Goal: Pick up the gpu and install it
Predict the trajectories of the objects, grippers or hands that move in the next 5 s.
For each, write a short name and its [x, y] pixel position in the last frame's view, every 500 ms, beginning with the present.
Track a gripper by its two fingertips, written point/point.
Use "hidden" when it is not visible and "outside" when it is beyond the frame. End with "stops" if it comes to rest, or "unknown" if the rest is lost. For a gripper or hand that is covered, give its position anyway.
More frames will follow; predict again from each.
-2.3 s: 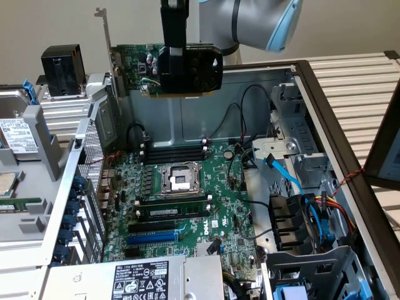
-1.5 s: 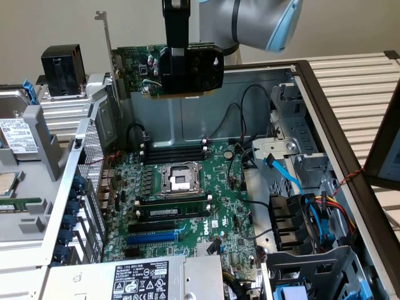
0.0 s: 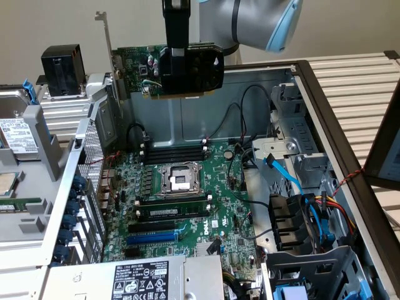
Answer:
green graphics card with black cooler: [168, 71] [165, 71] [162, 73] [160, 77] [160, 82] [159, 88] [158, 94] [157, 100] [156, 106] [154, 114] [153, 119]
black two-finger gripper: [178, 74]/[178, 69] [175, 75]/[176, 70] [172, 77]/[173, 72] [171, 81]/[172, 76] [170, 87]/[171, 81] [169, 93]/[170, 88] [168, 100]/[169, 94] [167, 106]/[168, 101] [166, 112]/[166, 107] [164, 119]/[165, 114] [162, 125]/[163, 119]

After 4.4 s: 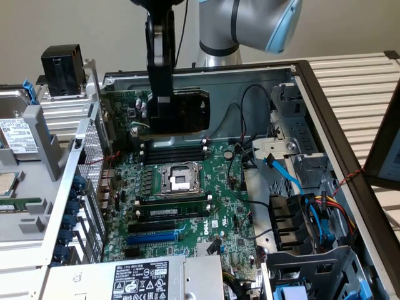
green graphics card with black cooler: [154, 112] [153, 118] [152, 123] [151, 128] [151, 136] [151, 144] [151, 152] [150, 158] [150, 166] [150, 173] [151, 181]
black two-finger gripper: [164, 118]/[165, 112] [163, 123]/[163, 118] [161, 129]/[162, 123] [159, 134]/[160, 128] [159, 142]/[160, 136] [159, 150]/[159, 144] [158, 158]/[159, 152] [157, 165]/[157, 159] [156, 173]/[157, 166] [156, 180]/[156, 174] [156, 188]/[157, 182]

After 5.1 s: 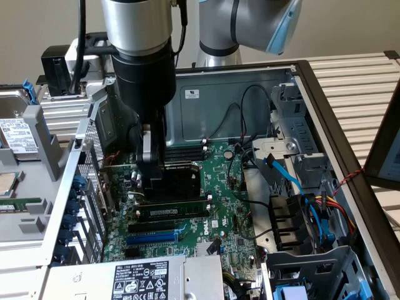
green graphics card with black cooler: [151, 183] [151, 188] [151, 194] [151, 198] [149, 200] stops
black two-finger gripper: [156, 190]/[157, 184] [156, 195]/[157, 189] [157, 200]/[157, 194] [156, 205]/[157, 199] [155, 207]/[156, 201] stops

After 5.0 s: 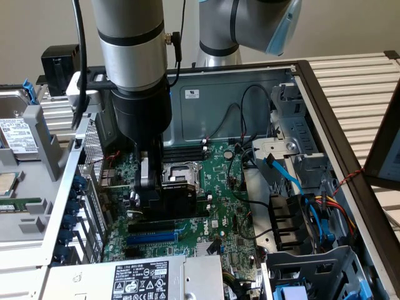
green graphics card with black cooler: [148, 202] [148, 202] [148, 203] [147, 204] [146, 205] [144, 207] [144, 208] [143, 210] [142, 211] stops
black two-finger gripper: [154, 208]/[155, 202] [154, 208]/[155, 202] [154, 209]/[155, 202] [153, 210]/[154, 204] [151, 211]/[152, 205] [150, 213]/[151, 207] [149, 215]/[150, 209] [148, 217]/[149, 211] [148, 219]/[148, 212] stops

